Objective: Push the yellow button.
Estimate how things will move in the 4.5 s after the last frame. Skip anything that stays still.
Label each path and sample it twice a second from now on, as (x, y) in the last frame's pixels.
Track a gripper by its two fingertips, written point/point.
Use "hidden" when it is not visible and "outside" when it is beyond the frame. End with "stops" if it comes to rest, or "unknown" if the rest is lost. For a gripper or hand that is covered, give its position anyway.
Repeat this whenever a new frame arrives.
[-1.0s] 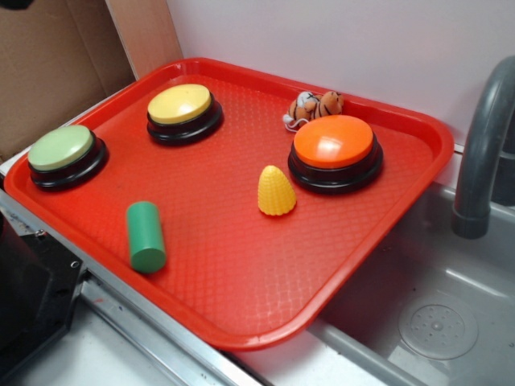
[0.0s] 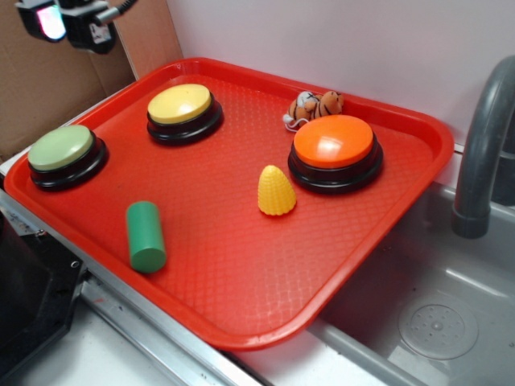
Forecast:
robot's right gripper: (62, 45)/(101, 55) (104, 62)/(140, 75) (113, 65)/(149, 77) (162, 88)/(197, 100) (164, 87)/(200, 100) (94, 36)/(138, 44) (81, 29)/(126, 35) (89, 24)/(135, 32) (104, 17)/(148, 25) (140, 26)/(183, 42)

